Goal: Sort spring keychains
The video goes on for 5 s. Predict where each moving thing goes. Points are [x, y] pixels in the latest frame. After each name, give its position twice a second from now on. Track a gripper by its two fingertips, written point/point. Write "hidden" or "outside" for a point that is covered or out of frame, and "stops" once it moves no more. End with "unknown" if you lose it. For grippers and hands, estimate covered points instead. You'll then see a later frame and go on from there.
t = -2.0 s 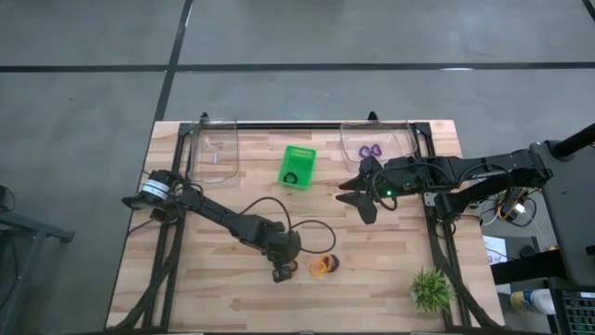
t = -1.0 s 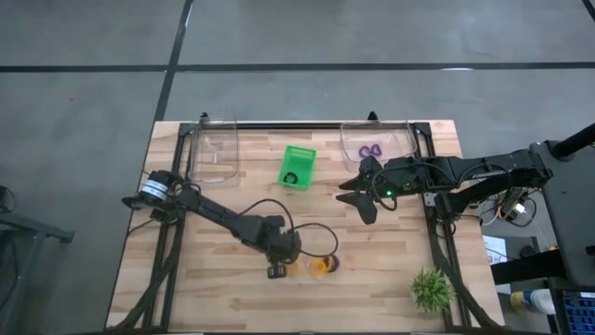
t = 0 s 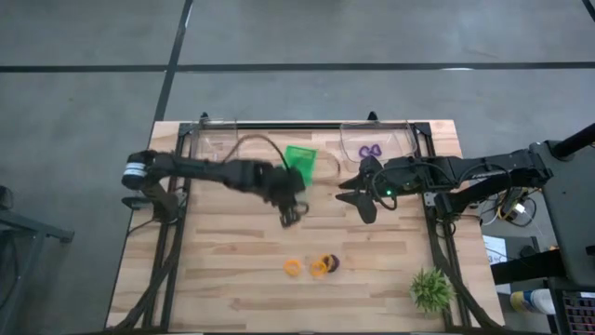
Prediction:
black spring keychain: [301, 208] [297, 163] stops
orange spring keychain: [292, 267] [292, 267] [292, 267] [292, 267] [292, 267] [292, 267] [292, 267] [294, 269] [293, 269] [290, 261] [278, 234]
robot's left gripper: [296, 202]/[296, 202] [290, 160]/[290, 160] [290, 161]/[291, 162] [288, 161]/[293, 166] [295, 205]/[298, 212] [297, 242]/[298, 251] [290, 250]/[291, 259] [291, 259]/[291, 267] [289, 258]/[289, 266] [285, 255]/[285, 255] [277, 229]/[277, 229]

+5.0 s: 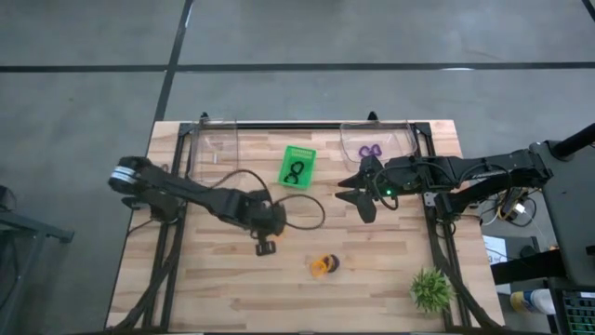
orange spring keychain: [277, 233] [249, 172] [223, 138] hidden hidden [215, 163] [215, 163] hidden [215, 163] stops
robot's left gripper: [276, 226]/[276, 226] [244, 169]/[244, 169] [214, 131]/[214, 131] [211, 148]/[211, 148] [212, 154]/[214, 155] [210, 145]/[217, 149] [237, 151]/[244, 157] [267, 190]/[272, 198] [277, 197]/[281, 205] [274, 186]/[278, 193] [273, 182]/[277, 190]
robot's right gripper: [335, 195]/[337, 186] [335, 195]/[337, 186] [335, 195]/[337, 186] [335, 195]/[337, 186] [335, 195]/[337, 186] [335, 195]/[337, 186] [335, 191]/[338, 182] [334, 191]/[338, 182] [329, 217]/[331, 208] [316, 261]/[314, 249] [321, 272]/[318, 260]

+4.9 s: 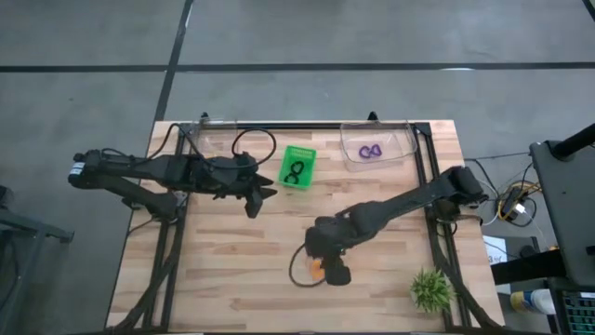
orange spring keychain: [318, 268] [318, 268] hidden hidden hidden [290, 201] [285, 184] [278, 171] [271, 168] [265, 158] [258, 145]
robot's left gripper: [273, 182]/[277, 190] [272, 182]/[276, 190] [272, 182]/[276, 190] [271, 181]/[275, 189] [270, 182]/[274, 190] [267, 173]/[270, 183] [271, 158]/[274, 170] [273, 152]/[275, 164] [270, 155]/[270, 165] [268, 159]/[268, 159] [265, 157]/[265, 157]
robot's right gripper: [321, 269]/[318, 257] [322, 277]/[319, 266] [322, 276]/[319, 267] [323, 271]/[323, 271] [312, 266]/[312, 266] [301, 227]/[301, 227] [297, 183]/[297, 183] [284, 177]/[284, 177] [279, 175]/[279, 174] [274, 176]/[274, 176] [270, 174]/[272, 169]

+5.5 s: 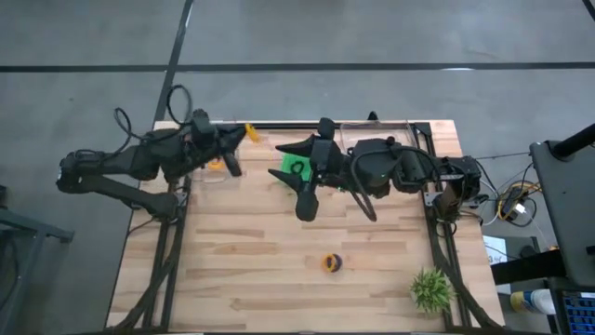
orange spring keychain: [252, 133] [239, 137] [226, 142] [223, 156] stops
robot's left gripper: [250, 124]/[250, 124] [219, 116]/[219, 116] [211, 136]/[211, 136] [213, 152]/[213, 152] [212, 154]/[218, 155] [220, 137]/[227, 138] [240, 123]/[244, 125] [242, 130]/[245, 132] [239, 131]/[237, 134] stops
robot's right gripper: [270, 169]/[277, 148] [284, 158]/[290, 135] [293, 155]/[299, 132] [304, 151]/[310, 127] [304, 155]/[310, 132] [299, 168]/[304, 148] [292, 197]/[298, 181] [303, 234]/[307, 220] [314, 254]/[317, 240] [321, 261]/[324, 248] [336, 265]/[337, 252]

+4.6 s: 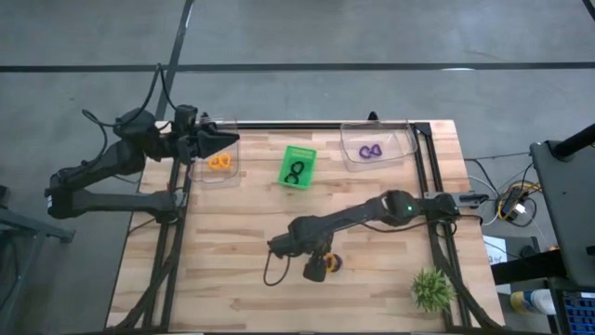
orange spring keychain: [329, 262] [329, 262] [331, 263] [327, 263] hidden hidden hidden [298, 165] [296, 163] [269, 149] [231, 135]
robot's left gripper: [237, 136]/[234, 138] [239, 136]/[236, 138] [243, 137]/[240, 139] [243, 137]/[240, 139] [244, 139]/[242, 142] [261, 150]/[261, 153] [284, 166]/[285, 169] [296, 166]/[298, 168] [294, 164]/[294, 164] [267, 145]/[267, 145] [226, 133]/[226, 133]
robot's right gripper: [325, 263]/[327, 249] [336, 265]/[338, 252] [334, 262]/[334, 261] [327, 262]/[327, 262] [322, 248]/[322, 248] [320, 190]/[320, 190] [318, 166]/[318, 166] [309, 166]/[309, 166] [306, 164]/[307, 163] [300, 168]/[310, 156] [296, 165]/[307, 151]

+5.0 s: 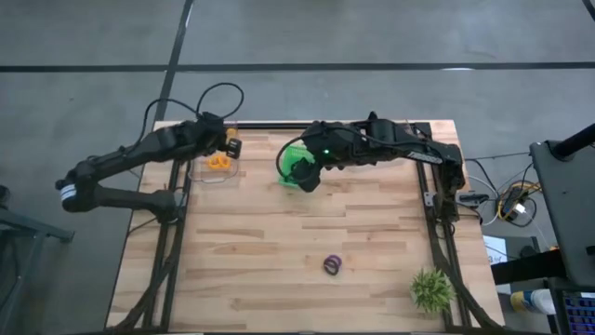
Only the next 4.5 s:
orange spring keychain: [231, 135] [221, 153] [221, 160] stops
robot's left gripper: [226, 133]/[226, 133] [214, 147]/[214, 147] [215, 155]/[216, 155] [215, 143]/[223, 145] [226, 128]/[236, 130] [244, 116]/[252, 119] [256, 120]/[261, 123] [261, 122]/[265, 126] stops
robot's right gripper: [296, 165]/[307, 151] [298, 164]/[308, 149] [298, 168]/[308, 152] [300, 175]/[309, 159] [305, 207]/[313, 190] [321, 236]/[329, 224] [323, 259]/[330, 248] [327, 272]/[334, 260] [329, 272]/[335, 263] [328, 269]/[328, 269]

